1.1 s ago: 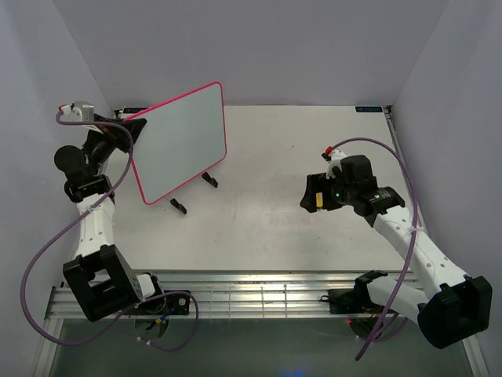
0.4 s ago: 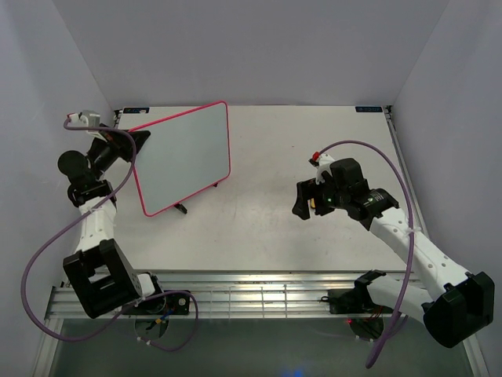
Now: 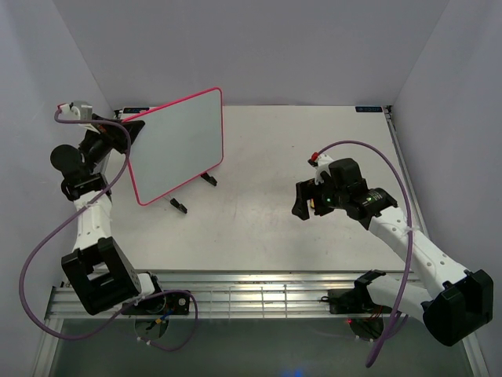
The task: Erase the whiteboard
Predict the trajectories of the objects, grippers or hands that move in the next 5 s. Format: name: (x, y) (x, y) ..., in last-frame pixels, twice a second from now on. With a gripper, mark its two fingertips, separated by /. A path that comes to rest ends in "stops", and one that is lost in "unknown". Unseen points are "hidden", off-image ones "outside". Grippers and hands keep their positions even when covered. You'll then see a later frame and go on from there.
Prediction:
pink-framed whiteboard: (177, 145) (178, 154) (179, 152) (176, 155) (175, 156) (174, 157) (173, 159) (173, 160) stops
robot's left gripper: (141, 119)/(142, 120) (142, 129)/(143, 129) (138, 132)/(139, 132) (134, 140)/(135, 140) (130, 144)/(130, 145) (129, 143)/(130, 143) (127, 152)/(128, 152) (128, 156)/(130, 156) (126, 160)/(129, 160) (127, 165)/(135, 166) (126, 168)/(143, 171)

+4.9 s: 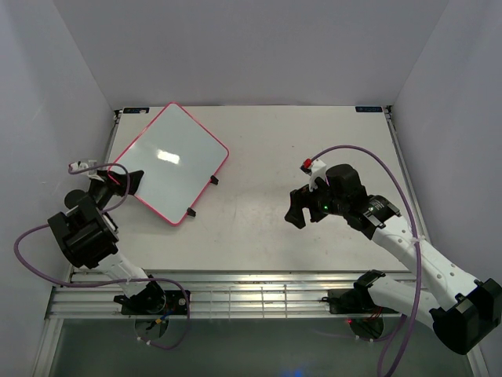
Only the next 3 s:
robot's left gripper: (126, 167)/(142, 170) (116, 162)/(136, 164) (99, 157)/(121, 152) (120, 154)/(145, 149) (148, 183)/(174, 177) (135, 187)/(163, 180) (133, 186)/(162, 180)
robot's right gripper: (285, 217)/(304, 205) (285, 217)/(304, 205) (285, 215)/(304, 203) (304, 193)/(330, 188) (337, 186)/(368, 184) (357, 201)/(388, 202) (357, 202)/(388, 204)

